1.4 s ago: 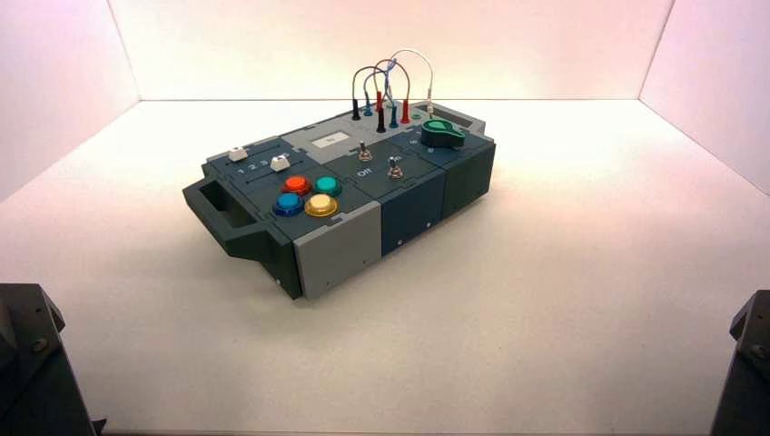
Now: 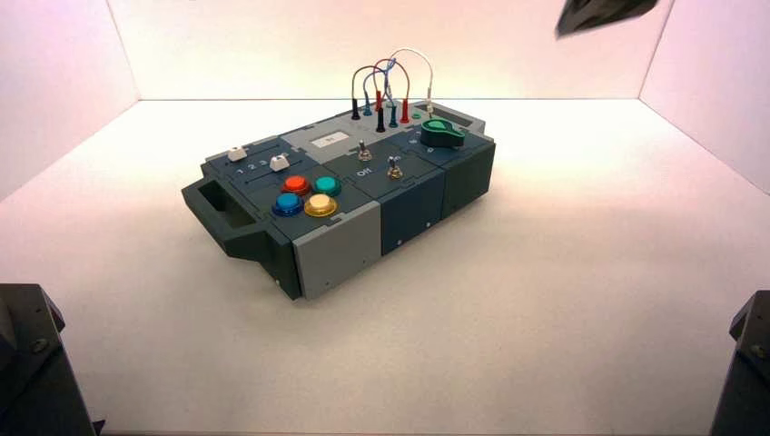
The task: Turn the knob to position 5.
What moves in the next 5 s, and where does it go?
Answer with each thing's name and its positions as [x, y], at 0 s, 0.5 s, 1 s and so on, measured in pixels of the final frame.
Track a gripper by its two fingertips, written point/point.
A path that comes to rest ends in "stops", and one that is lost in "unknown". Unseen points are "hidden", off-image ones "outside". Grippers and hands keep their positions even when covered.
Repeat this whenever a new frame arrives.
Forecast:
robot's right gripper: [586, 7]/[586, 7] [518, 72]/[518, 72] [471, 115]/[471, 115] [470, 133]/[470, 133] [463, 136]/[463, 136] [461, 136]/[461, 136] [450, 139]/[451, 139] [449, 140]/[450, 140] [443, 142]/[443, 142] [443, 141]/[443, 141] [438, 131]/[438, 131]

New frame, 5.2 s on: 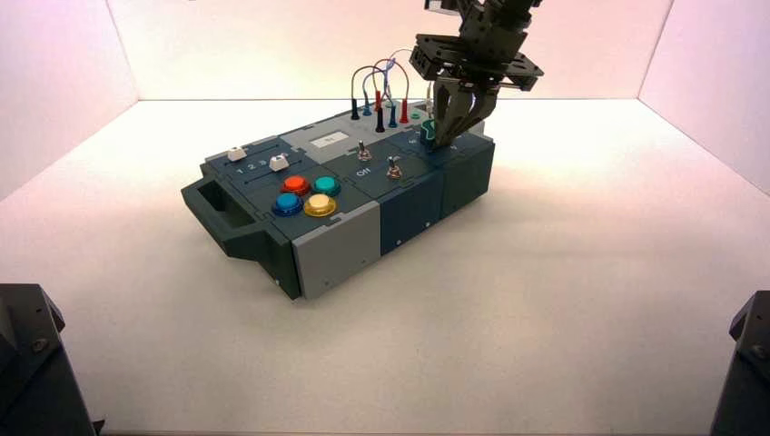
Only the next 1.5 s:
robot's right gripper: [438, 134]/[438, 134] [441, 134]/[441, 134] [449, 102]/[449, 102] [464, 83]/[464, 83]

